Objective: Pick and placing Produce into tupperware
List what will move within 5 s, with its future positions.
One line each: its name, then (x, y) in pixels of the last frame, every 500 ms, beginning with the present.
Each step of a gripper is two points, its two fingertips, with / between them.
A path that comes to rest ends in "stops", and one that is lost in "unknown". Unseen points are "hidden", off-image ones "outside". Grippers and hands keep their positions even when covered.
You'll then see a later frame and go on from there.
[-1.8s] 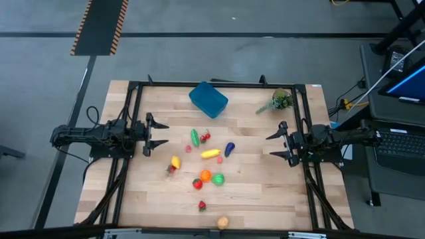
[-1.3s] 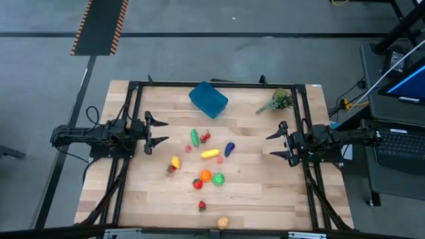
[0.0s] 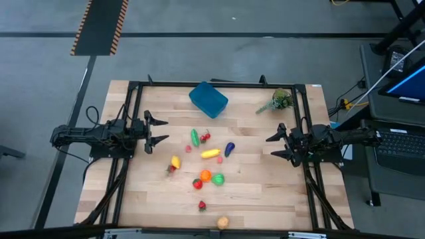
robot's left gripper: (169, 123)/(169, 135) (169, 123)/(169, 135) (169, 124)/(169, 136) (169, 124)/(169, 136) (169, 123)/(170, 134) (175, 123)/(176, 134) (185, 125)/(185, 138) (181, 126)/(181, 138) stops
robot's right gripper: (271, 154)/(266, 141) (271, 154)/(266, 141) (271, 153)/(266, 142) (269, 150)/(266, 137) (268, 142)/(266, 130) (261, 139)/(261, 128) (250, 140)/(250, 127) (239, 145)/(237, 132) (233, 143)/(231, 134) (231, 147)/(227, 138) (230, 148)/(226, 141)

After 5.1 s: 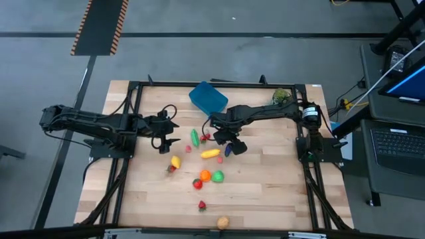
purple toy eggplant: (230, 149) (230, 149) (230, 149) (230, 149) (228, 149) (227, 149) (224, 142) (224, 132) (223, 129) (224, 123) (231, 121)
robot's right gripper: (230, 149)/(225, 141) (229, 151)/(225, 143) (231, 153)/(227, 145) (232, 154)/(227, 146) (231, 152)/(228, 147) (230, 152)/(227, 147) (227, 144)/(225, 139) (227, 135)/(226, 131) (227, 132)/(227, 127) (227, 127)/(227, 123) (233, 121)/(233, 116)

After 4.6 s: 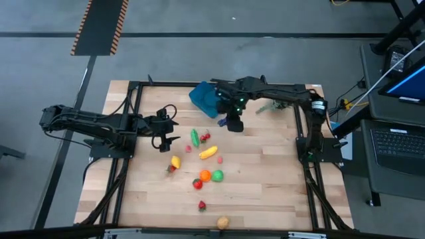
purple toy eggplant: (224, 121) (233, 121) (242, 121) (247, 121) (248, 121) (243, 115) (231, 110) (221, 102) (216, 100) stops
robot's right gripper: (228, 125)/(228, 121) (235, 121)/(235, 116) (242, 122)/(242, 117) (245, 125)/(245, 120) (245, 124)/(245, 119) (240, 117)/(241, 112) (227, 111)/(229, 106) (216, 104)/(217, 100) (216, 103)/(215, 98) (215, 105)/(213, 100) (216, 107)/(215, 102)

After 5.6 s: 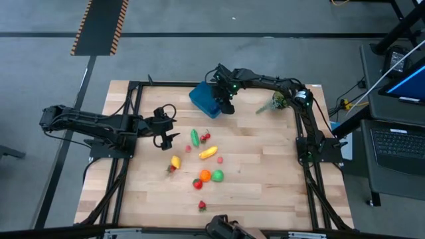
robot's left gripper: (177, 121)/(180, 133) (177, 121)/(179, 133) (177, 121)/(179, 133) (179, 120)/(182, 132) (180, 120)/(183, 131) (183, 126)/(184, 138) (183, 128)/(184, 139) (186, 128)/(186, 140) (188, 139)/(188, 150) (188, 145)/(188, 156) (189, 146)/(188, 157)
robot's right gripper: (218, 109)/(217, 103) (216, 104)/(215, 96) (223, 106)/(221, 98) (236, 112)/(235, 102) (252, 116)/(252, 107) (253, 123)/(252, 114) stops

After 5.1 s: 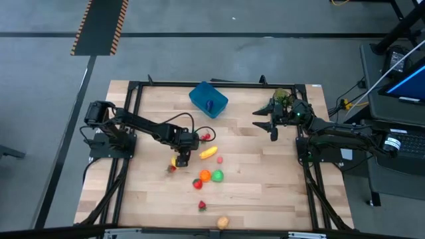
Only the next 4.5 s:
pink toy raspberry: hidden hidden hidden hidden hidden (174, 130) (170, 129) (170, 126) (173, 124) (175, 121)
robot's left gripper: (189, 146)/(189, 157) (189, 147)/(189, 155) (189, 148)/(189, 152) (187, 146)/(187, 150) (183, 136)/(183, 140) (173, 126)/(174, 130) (170, 126)/(170, 129) (173, 130)/(173, 133) (174, 129)/(173, 132) (179, 117)/(180, 120)

